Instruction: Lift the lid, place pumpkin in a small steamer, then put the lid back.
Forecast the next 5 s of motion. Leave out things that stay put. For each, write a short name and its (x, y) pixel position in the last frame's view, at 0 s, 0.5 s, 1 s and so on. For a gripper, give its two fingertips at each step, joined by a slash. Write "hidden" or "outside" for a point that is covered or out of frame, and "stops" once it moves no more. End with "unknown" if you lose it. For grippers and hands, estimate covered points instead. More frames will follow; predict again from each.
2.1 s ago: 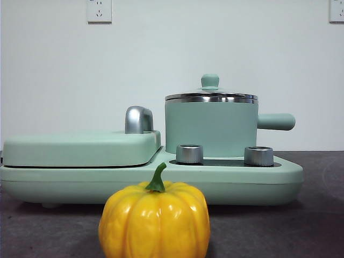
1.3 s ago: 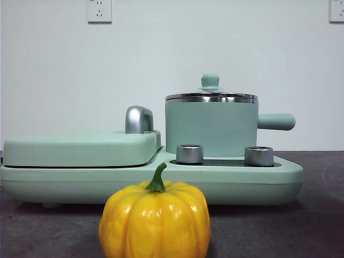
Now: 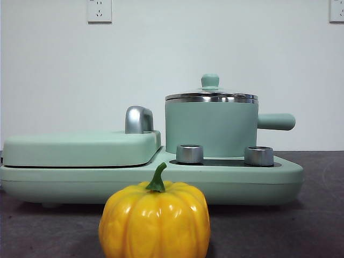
left gripper: outside outside (26, 16)/(22, 18) (70, 26)/(62, 31) (93, 25)/(79, 33) (127, 27)/(112, 36) (166, 36)/(151, 44) (202, 44)/(186, 51) (218, 63)/(203, 69) (221, 76)/(207, 82) (221, 78)/(208, 84)
right gripper: outside outside (313, 9)/(317, 12) (289, 33)/(299, 37) (281, 37)/(298, 41) stops

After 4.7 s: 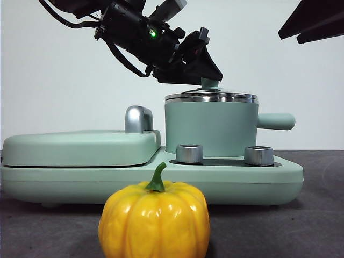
glass lid with green knob: (211, 92) (211, 92) (212, 92) (213, 89) (213, 76) (198, 63) (155, 44) (117, 43) (85, 41) (68, 35) (67, 32)
left gripper: (221, 78)/(208, 84) (221, 78)/(208, 84) (221, 78)/(211, 84) (222, 75)/(213, 79) (222, 58)/(214, 63) (209, 44)/(200, 49) (167, 25)/(158, 30) (132, 25)/(122, 30) (103, 23)/(93, 27) (87, 17)/(77, 21) (86, 13)/(76, 18)
right gripper: (279, 36)/(299, 41) (279, 36)/(299, 41) (279, 36)/(299, 41) (279, 36)/(299, 41) (279, 36)/(299, 41) (280, 37)/(299, 42) (275, 40)/(294, 46) (260, 43)/(276, 50) (229, 66)/(243, 72) (194, 115)/(206, 119) (169, 170)/(182, 167)

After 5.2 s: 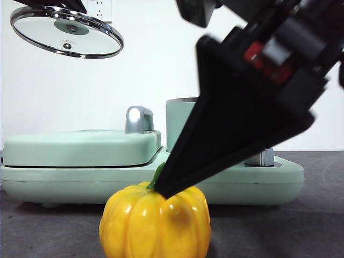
yellow toy pumpkin: (154, 220) (154, 220) (159, 202) (193, 111) (257, 46) (244, 31) (216, 54) (216, 98) hidden hidden hidden
right gripper: (160, 193)/(175, 184) (149, 232)/(168, 213) (149, 196)/(179, 192) (174, 80)/(223, 104) (233, 16)/(286, 41) (223, 9)/(269, 27) (198, 39)/(238, 48) (198, 95)/(233, 98) (197, 117)/(228, 117) (194, 123)/(226, 123) (191, 123)/(224, 125)

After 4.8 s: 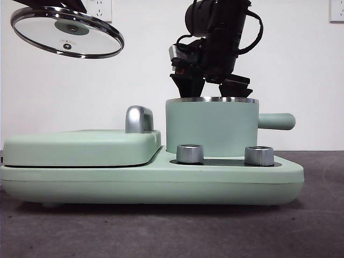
glass lid with green knob: (67, 32) (67, 32) (67, 32) (73, 30) (110, 31) (154, 40) (194, 73) (205, 77) (210, 85) (210, 87) (211, 91)
left gripper: (86, 13)/(76, 18) (86, 13)/(76, 18) (86, 13)/(76, 18) (92, 9)/(81, 14) (126, 9)/(116, 14) (166, 18)/(156, 23) (204, 53)/(195, 59) (214, 58)/(205, 64) (219, 69)/(210, 73) (219, 71)/(210, 76) (220, 76)/(211, 81)
right gripper: (192, 126)/(224, 127) (188, 119)/(223, 123) (188, 73)/(221, 78) (241, 53)/(279, 59) (285, 34)/(318, 43) (317, 18)/(343, 29) (318, 22)/(343, 32) (325, 27)/(343, 39) (328, 30)/(343, 41) stops

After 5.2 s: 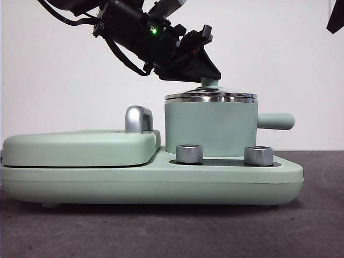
left gripper: (220, 77)/(211, 82) (221, 79)/(212, 83) (208, 73)/(190, 81) (133, 47)/(112, 61) (61, 62)/(37, 76) (38, 69)/(13, 84) (25, 75)/(22, 78) (24, 69)/(20, 72) outside outside outside
right gripper: (330, 31)/(343, 42) (330, 31)/(343, 42) (327, 30)/(343, 42) (316, 35)/(343, 48) (250, 62)/(290, 77) (245, 72)/(271, 83) (243, 67)/(248, 70) (240, 64)/(245, 67) stops

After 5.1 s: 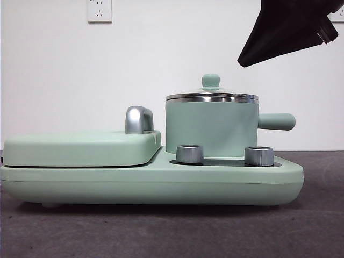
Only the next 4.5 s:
right gripper: (239, 63)/(243, 66) (247, 59)/(251, 62) (305, 63)/(309, 66) outside outside outside outside outside outside outside

